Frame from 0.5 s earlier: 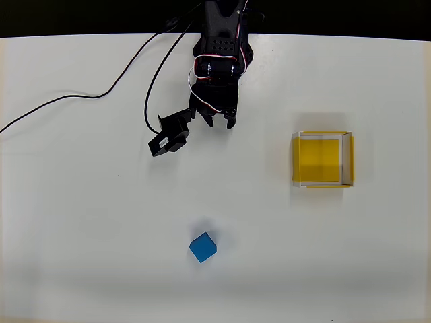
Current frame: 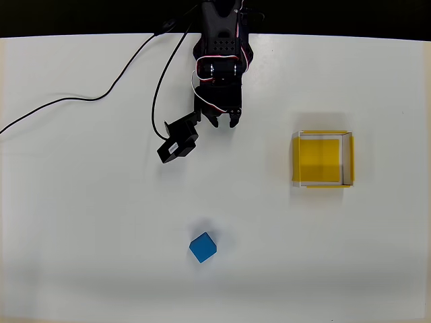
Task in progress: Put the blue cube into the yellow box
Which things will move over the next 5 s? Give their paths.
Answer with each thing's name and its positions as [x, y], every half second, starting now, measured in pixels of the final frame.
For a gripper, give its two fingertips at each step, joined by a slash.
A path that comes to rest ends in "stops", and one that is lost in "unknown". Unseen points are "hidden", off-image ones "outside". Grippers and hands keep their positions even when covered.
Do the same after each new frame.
blue cube: [203, 247] [203, 247] [203, 247] [203, 247] [203, 247] [203, 247] [201, 248] [204, 241] [219, 230] [273, 206] [317, 174]
gripper: [217, 126]/[226, 127] [205, 154]/[222, 155] [176, 196]/[211, 204] [167, 225]/[209, 235] [178, 241]/[220, 248] [179, 254]/[220, 260] [185, 260]/[213, 263] [185, 259]/[205, 261] [201, 243]/[221, 244] [265, 229]/[287, 223] [330, 189]/[347, 175]

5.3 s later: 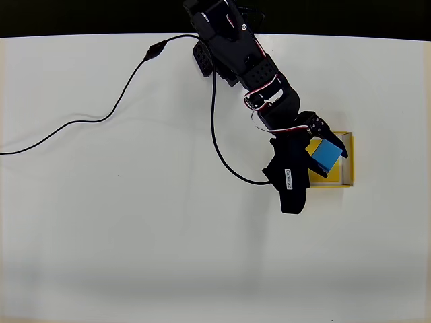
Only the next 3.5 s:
blue cube: [326, 155] [322, 154] [318, 152] stops
gripper: [330, 177]/[346, 162] [325, 177]/[341, 164] [321, 177]/[343, 160] [319, 201]/[334, 191] [247, 208]/[257, 206] [212, 165]/[221, 166] [214, 126]/[222, 127] [212, 125]/[220, 126]

